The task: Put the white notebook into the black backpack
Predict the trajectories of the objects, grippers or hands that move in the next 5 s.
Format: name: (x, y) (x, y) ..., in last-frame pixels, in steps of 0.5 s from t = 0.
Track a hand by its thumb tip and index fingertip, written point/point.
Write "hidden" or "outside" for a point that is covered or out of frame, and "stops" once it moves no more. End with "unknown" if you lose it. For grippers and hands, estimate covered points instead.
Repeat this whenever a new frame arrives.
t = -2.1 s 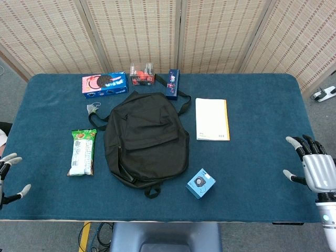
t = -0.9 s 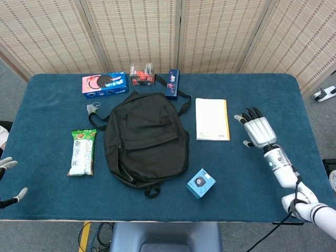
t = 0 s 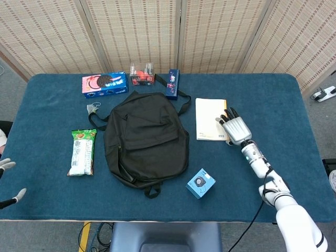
white notebook: (212, 119) (212, 119) (212, 119) (210, 117) (207, 113) (204, 108) (203, 105) (202, 104) (205, 103) (217, 104) (234, 104)
left hand: (26, 189)/(15, 163) (25, 190)/(15, 164) (25, 191)/(15, 165) (24, 191)/(14, 165) (24, 191)/(13, 166) (23, 191)/(13, 166) (23, 191)/(13, 166) (23, 191)/(12, 166) (28, 185)/(20, 159) (53, 169)/(51, 143) (89, 168)/(95, 144)
right hand: (227, 141)/(216, 119) (226, 140)/(217, 121) (226, 140)/(219, 123) (222, 138)/(215, 123) (217, 132)/(212, 121) (213, 126)/(209, 117) (211, 122)/(207, 113) (210, 120)/(207, 110) (214, 116)/(212, 106) (231, 104)/(229, 95) (250, 100)/(250, 93)

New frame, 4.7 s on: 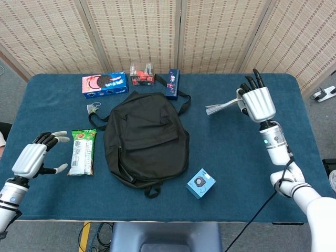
white notebook: (224, 106) (240, 103) (243, 105) (246, 107) (248, 109) (250, 110) (251, 108) (237, 111) (187, 123) (160, 127) (148, 141)
left hand: (67, 165)/(69, 139) (103, 170)/(112, 148) (117, 174)/(130, 152) (129, 177)/(145, 155) (134, 174)/(146, 155) (137, 169)/(143, 156) (139, 164)/(139, 159) (131, 147)/(130, 141) (123, 131)/(119, 124) (120, 125)/(114, 119) (118, 124)/(113, 117)
right hand: (238, 101)/(238, 94) (258, 99)/(258, 93) (260, 101)/(262, 96) (263, 103)/(265, 98) (265, 106)/(267, 101) (267, 107)/(269, 101) (268, 106)/(270, 100) (255, 109)/(257, 103) (205, 120)/(206, 113) (177, 124)/(178, 117) (163, 133)/(162, 127)

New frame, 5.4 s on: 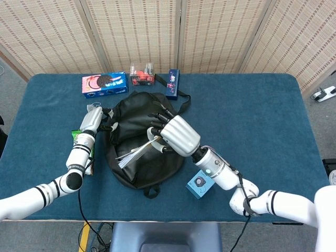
white notebook: (139, 152) (134, 157) (144, 157) (141, 151) (137, 147) (137, 146) (138, 146) hidden hidden hidden hidden
left hand: (117, 123)/(112, 116) (115, 123)/(109, 116) (112, 125)/(107, 118) (114, 127)/(109, 120) (115, 127)/(109, 121) (115, 130)/(110, 124) (118, 139)/(117, 128) (102, 146)/(102, 128) (79, 153)/(77, 129) (50, 164)/(45, 140) (40, 177)/(34, 152)
right hand: (151, 141)/(150, 135) (143, 146)/(140, 141) (157, 163)/(152, 157) (156, 156)/(152, 150) (150, 153)/(146, 147) (151, 152)/(142, 143) (173, 155)/(150, 135) (207, 154)/(191, 134) (237, 155)/(232, 137) (260, 164)/(259, 150) (270, 172)/(270, 158)

